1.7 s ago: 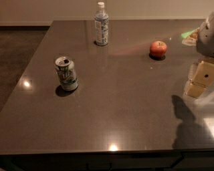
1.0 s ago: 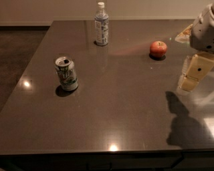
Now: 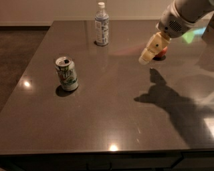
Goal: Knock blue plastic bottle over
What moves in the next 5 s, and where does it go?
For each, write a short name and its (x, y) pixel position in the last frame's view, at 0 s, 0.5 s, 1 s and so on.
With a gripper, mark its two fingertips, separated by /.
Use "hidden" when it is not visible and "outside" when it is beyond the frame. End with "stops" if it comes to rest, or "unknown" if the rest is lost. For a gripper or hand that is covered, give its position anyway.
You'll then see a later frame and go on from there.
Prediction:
robot gripper with tan fingers: (142, 62)/(157, 26) (132, 53)/(150, 22) (122, 44)/(142, 17) (117, 40)/(139, 15) (112, 38)/(134, 14) (108, 37)/(130, 14) (103, 34)/(126, 12) (99, 32)/(121, 11) (95, 30)/(117, 10) (91, 29)/(113, 9) (88, 29)/(110, 9)

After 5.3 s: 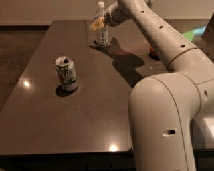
clear plastic bottle with blue label: (102, 26) (103, 25) (104, 23) (105, 24) (109, 25) (117, 26) (128, 27) (134, 29) (135, 31) (136, 32) (137, 35)
robot gripper with tan fingers: (91, 28)/(109, 12) (96, 25)/(105, 18) (96, 24)/(106, 17) (97, 24)/(107, 17) (101, 26)/(112, 18) (108, 27)/(119, 19) (119, 29)/(131, 21) (124, 32)/(137, 23) (126, 34)/(139, 25) (126, 36)/(140, 27) (128, 40)/(141, 30)

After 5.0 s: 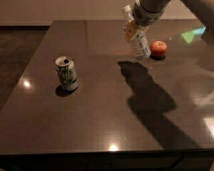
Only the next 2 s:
clear plastic bottle with blue label: (137, 35) (142, 43) (143, 52) (142, 62) (140, 71)
robot gripper with tan fingers: (128, 40)/(141, 30) (132, 48)/(146, 36) (133, 57)/(146, 45) (132, 68)/(144, 54) (131, 78)/(141, 64)

